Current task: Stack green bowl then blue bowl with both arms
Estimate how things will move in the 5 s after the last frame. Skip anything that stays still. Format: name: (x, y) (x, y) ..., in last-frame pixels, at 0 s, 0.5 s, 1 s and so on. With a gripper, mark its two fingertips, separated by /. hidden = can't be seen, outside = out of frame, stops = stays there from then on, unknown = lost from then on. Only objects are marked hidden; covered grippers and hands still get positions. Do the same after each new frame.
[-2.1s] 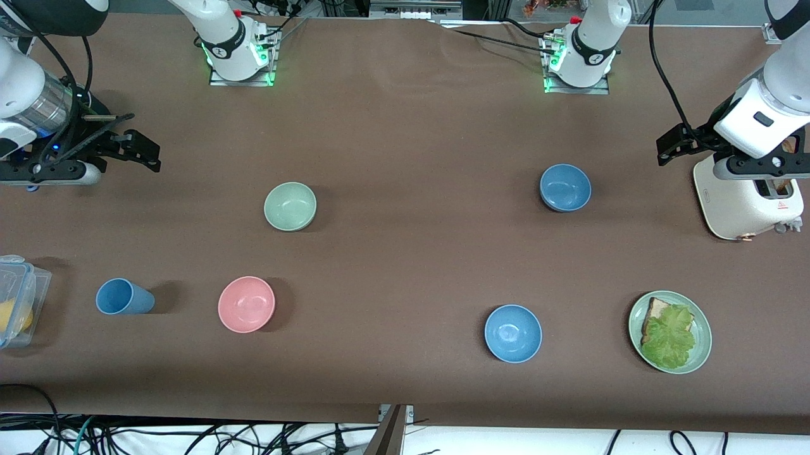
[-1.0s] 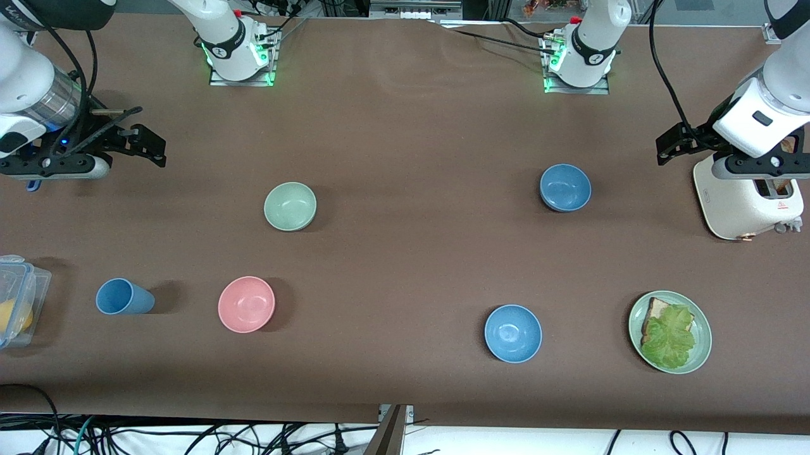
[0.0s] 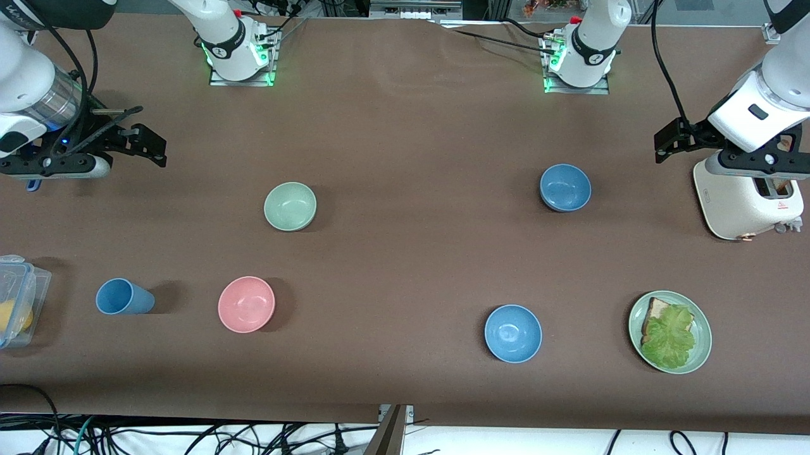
green bowl: (290, 206) (290, 206) (290, 206) (290, 206) (290, 206) (290, 206) (290, 206) (290, 206) (292, 206) (294, 206) (311, 207)
robot's right gripper: (114, 164)/(162, 163) (114, 164)/(162, 162) (114, 164)/(162, 162) (114, 164)/(162, 162) (113, 164)/(161, 162) (119, 164)/(167, 162) (193, 184)/(231, 180) (236, 199)/(269, 197) (250, 205)/(280, 202) (267, 208)/(277, 207) (281, 210)/(282, 210)

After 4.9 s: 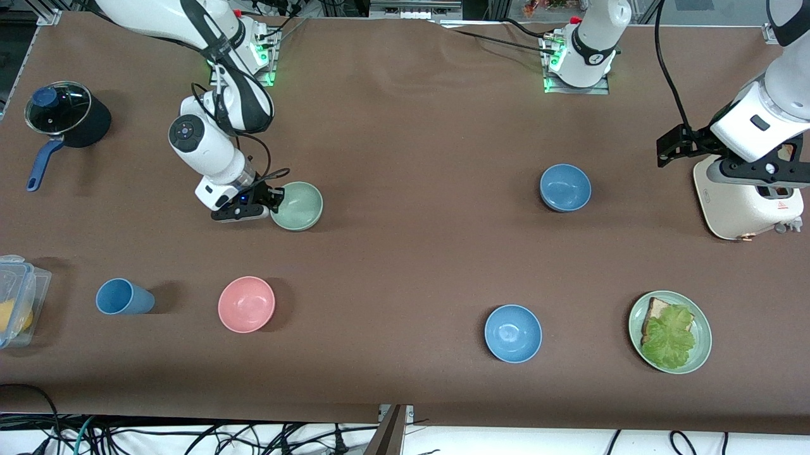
green bowl: (296, 206) (350, 210) (404, 214) (439, 219) stops
robot's left gripper: (661, 162)/(712, 165) (661, 162)/(713, 165) (668, 163)/(720, 165) (671, 163)/(722, 165) (671, 163)/(722, 165) (672, 163)/(723, 165) (670, 163)/(721, 165) (664, 169)/(713, 171) (628, 198)/(670, 204) (590, 192)/(622, 204) (580, 188)/(604, 200)
robot's right gripper: (275, 210)/(276, 210) (316, 208)/(318, 207) (402, 207)/(403, 207) (415, 222)/(416, 222) (396, 229)/(418, 229) (328, 245)/(364, 250) (248, 235)/(289, 239) (161, 186)/(205, 190) (120, 162)/(165, 165) stops

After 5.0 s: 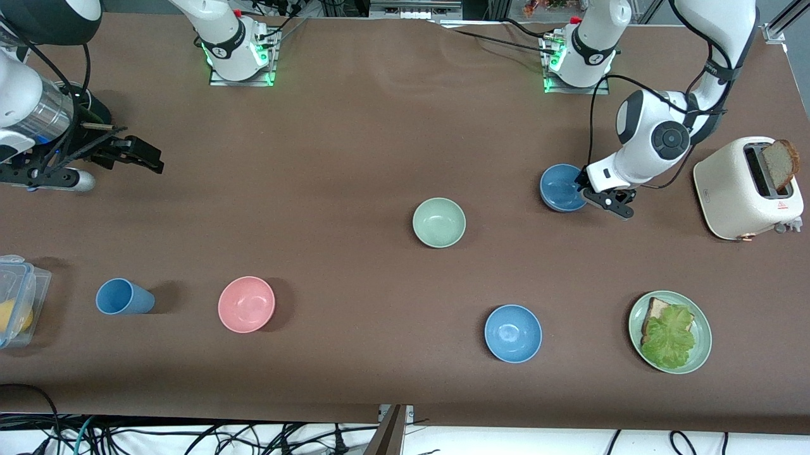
blue bowl: (564, 187) (568, 183) (568, 186) (515, 194) (481, 202) (463, 210) (445, 218) (439, 221) stops
robot's left gripper: (580, 188)/(604, 200) (584, 194)/(588, 196) (589, 197)/(592, 199) (554, 205)/(557, 206) (464, 207)/(467, 208) (459, 220)/(462, 220) (460, 221)/(463, 222) (453, 223)/(475, 227) (514, 230)/(554, 233) (623, 178)/(672, 182) (648, 160)/(700, 163)
robot's right gripper: (115, 165)/(159, 169) (100, 163)/(146, 168) (101, 164)/(147, 168) (101, 164)/(147, 169) (101, 165)/(147, 170) (101, 166)/(147, 170) (101, 166)/(147, 170) (101, 166)/(147, 170) (101, 166)/(146, 171) (98, 178)/(144, 181) (98, 181)/(145, 181)

